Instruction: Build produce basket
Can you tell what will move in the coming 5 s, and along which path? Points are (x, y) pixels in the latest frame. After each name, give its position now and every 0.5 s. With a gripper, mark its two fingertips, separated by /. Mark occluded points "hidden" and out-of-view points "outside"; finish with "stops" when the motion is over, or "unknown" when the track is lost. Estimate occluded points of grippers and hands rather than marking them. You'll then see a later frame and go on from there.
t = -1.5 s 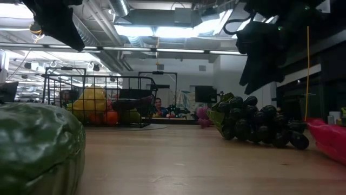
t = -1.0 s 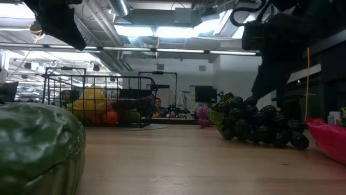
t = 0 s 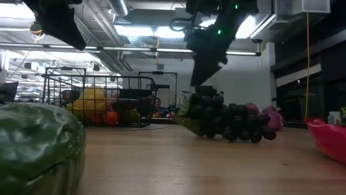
dark grape bunch: (226, 119) (227, 119) (228, 120) (229, 120) (225, 120) (204, 118) stops
red chili pepper: (336, 141) (336, 141) (336, 141) (336, 141) (315, 138) (223, 125) (229, 129) stops
robot's right gripper: (190, 88)/(196, 88) (210, 82)/(213, 84) (239, 74)/(240, 78) (304, 52)/(302, 67) outside (211, 122)/(221, 120) outside/(149, 26) (209, 83)/(213, 87) (245, 107)/(247, 103) (239, 109)/(240, 107) (250, 115)/(248, 113)

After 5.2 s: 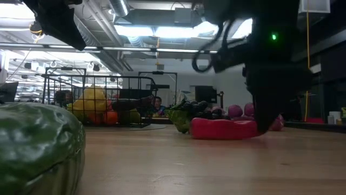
red chili pepper: (230, 128) (216, 129) (213, 129) (213, 129) (213, 129) (213, 129) (202, 117) (160, 63) (133, 37) (134, 70) (139, 120)
robot's right gripper: (258, 136)/(256, 128) (254, 148)/(251, 140) (254, 149)/(250, 141) (284, 151)/(276, 147) (220, 101)/(219, 101) (220, 134)/(221, 129) (213, 141)/(213, 138) (167, 72)/(169, 72) (133, 43)/(135, 44) (130, 42)/(138, 47) (158, 47)/(167, 58)

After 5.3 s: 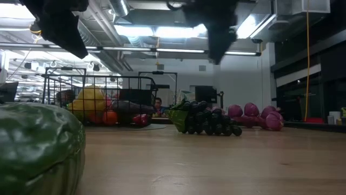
yellow banana: hidden hidden hidden hidden hidden hidden hidden (131, 10) (127, 9) (111, 30) (108, 37)
robot's left gripper: (86, 56)/(88, 54) (77, 73)/(79, 72) (46, 84)/(42, 84) (49, 89)/(38, 91) (33, 107)/(16, 111) (28, 123)/(9, 133) (25, 126)/(17, 131) (120, 31)/(115, 28) outside (120, 35)/(121, 37) (118, 39)/(120, 42)
robot's right gripper: (209, 61)/(214, 67) (257, 55)/(257, 53) (293, 69)/(291, 63) (284, 84)/(286, 82) (289, 91)/(291, 89) (288, 90)/(290, 89) (287, 90)/(289, 89) (286, 89)/(288, 88) (283, 88)/(285, 88) stops

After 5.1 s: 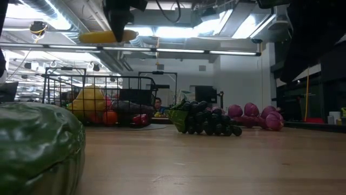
yellow banana: (108, 37) (115, 38) (116, 40) (121, 41) (124, 41) (131, 56) (117, 62) (121, 92) stops
robot's left gripper: (119, 39)/(120, 42) (127, 39)/(130, 42) (128, 41)/(129, 44) (127, 43)/(128, 44) (137, 41)/(138, 43) (128, 43)/(131, 45) (128, 43)/(131, 45) (124, 43)/(128, 45) (129, 37)/(135, 33) (113, 34)/(104, 12) (75, 81)/(47, 63)
robot's right gripper: (282, 87)/(284, 87) (275, 85)/(279, 85) (273, 83)/(276, 84) (273, 83)/(277, 84) (273, 83)/(277, 84) (273, 83)/(277, 84) (272, 83)/(276, 83) (272, 83)/(276, 83) (271, 82)/(275, 83) (269, 81)/(274, 83) (262, 76)/(268, 80)

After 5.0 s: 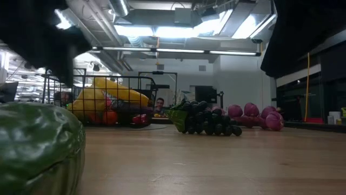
green cucumber: (38, 149) (38, 149) (68, 153) (161, 136) (183, 128) (175, 117) (146, 72) (129, 44) hidden hidden hidden
robot's left gripper: (75, 81)/(47, 63) (104, 75)/(23, 48) (94, 112)/(34, 109) (133, 130)/(116, 137) (153, 128)/(154, 131) (155, 121)/(157, 119) (142, 41)/(144, 38) (103, 54)/(106, 57) (98, 60)/(105, 65) (94, 68)/(104, 69) (93, 62)/(101, 59)
robot's right gripper: (262, 76)/(268, 80) (260, 74)/(266, 79) (259, 74)/(265, 79) (259, 74)/(265, 79) (258, 73)/(265, 79) (258, 73)/(265, 79) (256, 72)/(263, 78) (255, 72)/(262, 78) (255, 72)/(262, 78) (250, 69)/(258, 75) (237, 62)/(247, 69)

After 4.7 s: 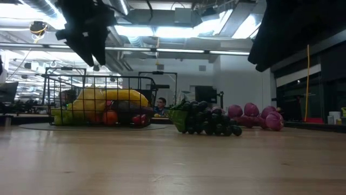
robot's left gripper: (95, 65)/(104, 64) (98, 58)/(105, 53) (106, 43)/(110, 38) (94, 21)/(95, 14) (86, 24)/(80, 12) (85, 31)/(73, 17) (84, 40)/(69, 27) (84, 56)/(70, 43) (86, 60)/(73, 51) stops
robot's right gripper: (249, 68)/(257, 75) (240, 80)/(250, 83) (215, 91)/(224, 90) (212, 104)/(218, 100) (205, 115)/(212, 114) (193, 110)/(199, 109) (185, 105)/(191, 105) stops

